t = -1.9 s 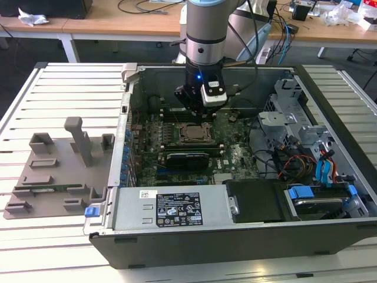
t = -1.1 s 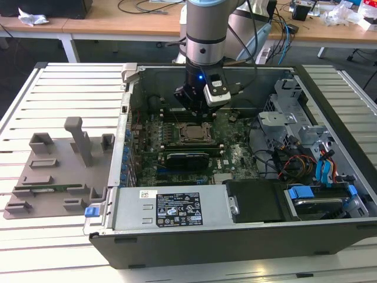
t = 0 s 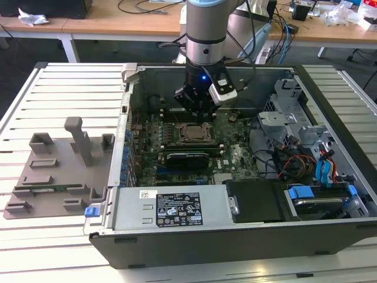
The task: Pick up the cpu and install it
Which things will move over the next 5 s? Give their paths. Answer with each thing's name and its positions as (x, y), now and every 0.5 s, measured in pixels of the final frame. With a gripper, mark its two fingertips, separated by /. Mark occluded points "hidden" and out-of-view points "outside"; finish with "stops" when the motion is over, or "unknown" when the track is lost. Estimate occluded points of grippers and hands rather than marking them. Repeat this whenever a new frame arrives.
gripper: (199, 128)/(199, 128) (199, 128)/(199, 128) (197, 128)/(196, 128) (197, 126)/(196, 126) (197, 125)/(197, 125) (197, 124)/(197, 124) (194, 124)/(194, 124) (189, 123)/(189, 123) (179, 122)/(179, 122) (169, 121)/(169, 121) (166, 117)/(165, 117)

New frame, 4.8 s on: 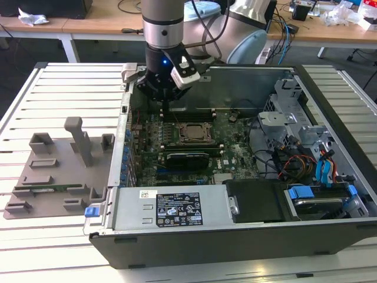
thin metal CPU socket lever: (176, 117) (176, 117) (177, 117) (180, 117) (183, 117) (185, 117) stops
gripper: (166, 119)/(166, 119) (166, 116)/(165, 116) (169, 116)/(169, 116) (173, 116)/(173, 116) (176, 116)/(176, 116) (179, 116)/(179, 116) (182, 115)/(182, 116) (185, 115)/(185, 116) (189, 116)/(189, 116) stops

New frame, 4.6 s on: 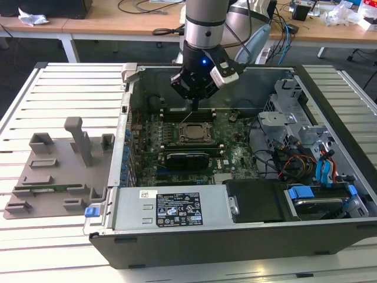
thin metal CPU socket lever: (187, 117) (187, 117) (187, 117) (188, 118) (190, 119) (191, 120) (192, 121) stops
gripper: (193, 116)/(193, 116) (191, 117)/(190, 117) (189, 118)/(189, 118) (188, 118)/(188, 118) (188, 119)/(188, 119) (189, 122)/(189, 122) (193, 124)/(192, 124) (195, 125)/(195, 125) (198, 126)/(198, 126) stops

